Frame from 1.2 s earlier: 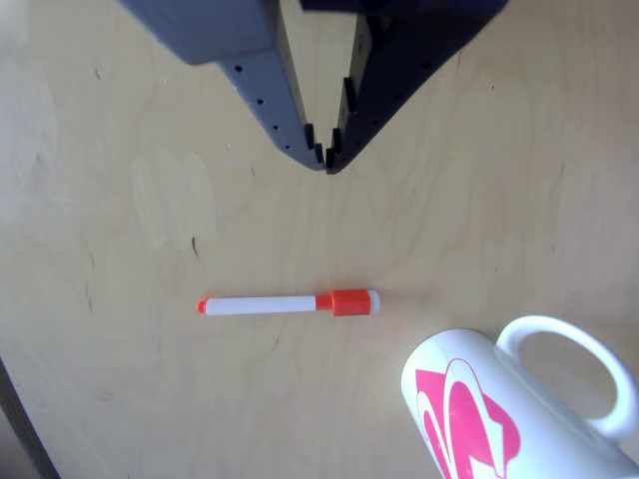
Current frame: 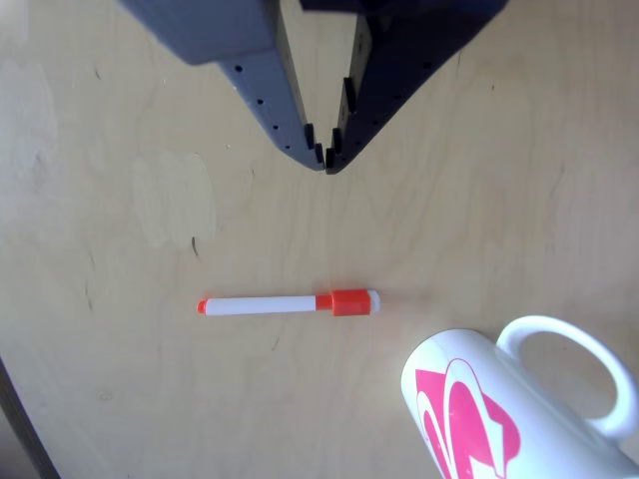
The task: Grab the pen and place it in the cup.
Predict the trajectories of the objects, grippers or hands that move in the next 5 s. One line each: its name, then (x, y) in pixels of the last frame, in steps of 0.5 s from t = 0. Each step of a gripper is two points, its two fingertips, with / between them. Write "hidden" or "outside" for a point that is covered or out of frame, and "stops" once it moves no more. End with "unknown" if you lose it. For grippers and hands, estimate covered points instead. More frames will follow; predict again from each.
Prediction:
white marker with red cap: (289, 303) (289, 303) (288, 323) (285, 265) (276, 290) (268, 315) (289, 246) (289, 232) (294, 235) (303, 237) (312, 239)
grey and black gripper: (323, 170)/(329, 173) (323, 170)/(329, 173) (323, 170)/(329, 173) (323, 170)/(329, 173) (282, 173)/(329, 173) (242, 176)/(329, 173) (231, 176)/(329, 173) (231, 176)/(329, 173) (248, 175)/(329, 173) (269, 174)/(329, 173) (291, 174)/(329, 173)

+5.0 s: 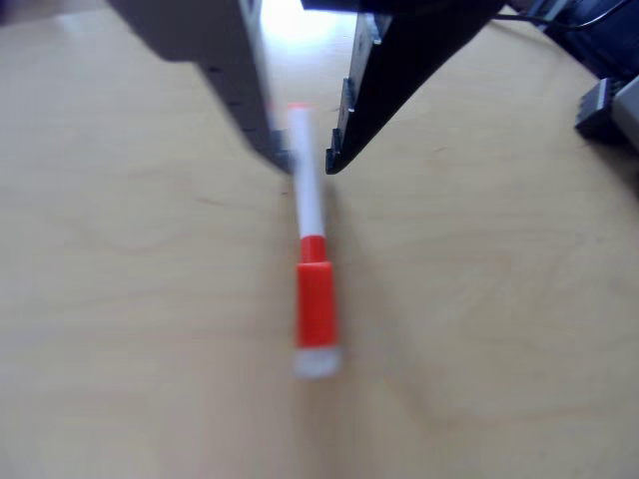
grey and black gripper: (291, 174)/(329, 173) (298, 173)/(330, 173) (304, 173)/(330, 173) stops

